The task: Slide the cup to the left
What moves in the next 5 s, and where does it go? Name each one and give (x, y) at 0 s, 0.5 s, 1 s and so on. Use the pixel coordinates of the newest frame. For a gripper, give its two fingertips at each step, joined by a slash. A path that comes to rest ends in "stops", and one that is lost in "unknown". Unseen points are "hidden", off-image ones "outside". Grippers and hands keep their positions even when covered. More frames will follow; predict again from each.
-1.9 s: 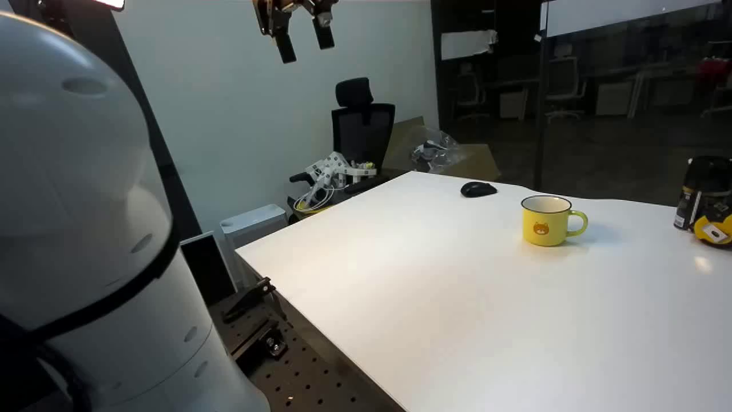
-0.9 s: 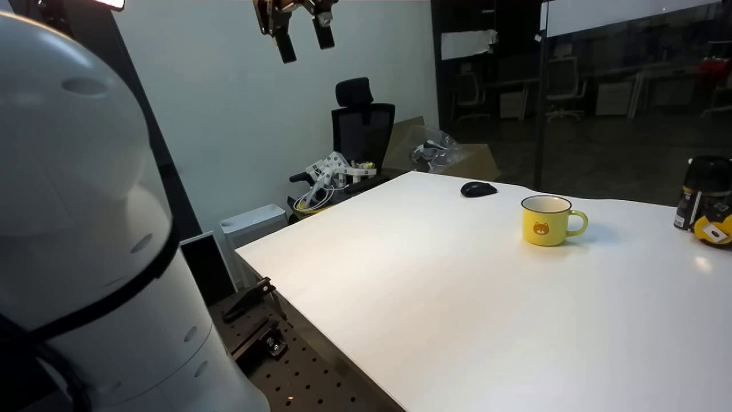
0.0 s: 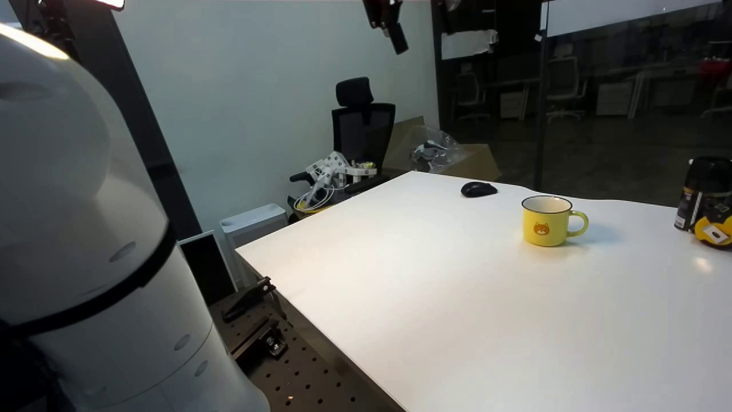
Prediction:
gripper: (455, 31)/(407, 49) (484, 85)/(434, 84) (481, 86)/(433, 83) (536, 92)/(495, 79) (592, 136)/(553, 126) (576, 158)/(541, 150) (578, 163)/(542, 155) (556, 185)/(519, 178) (564, 192)/(523, 187) (558, 190)/(519, 185) (545, 194)/(510, 188)

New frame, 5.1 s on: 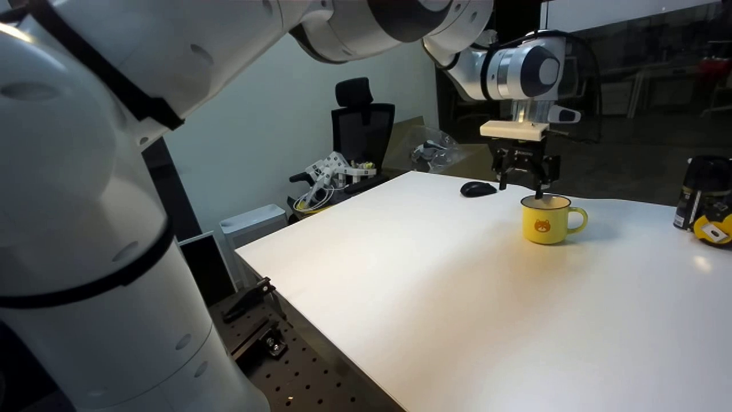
yellow mug: (551, 220) (552, 214) (552, 214) (547, 213) (541, 211) (540, 210) (514, 206) (480, 202) (464, 200) stops
gripper: (538, 198)/(504, 190) (532, 198)/(501, 189) (533, 205)/(503, 196) (529, 210)/(516, 206) (522, 209)/(519, 208) (522, 209)/(519, 208) (500, 206)/(497, 205) (460, 201)/(457, 200) (451, 200)/(448, 199) (449, 209)/(436, 206) (456, 204)/(431, 199)

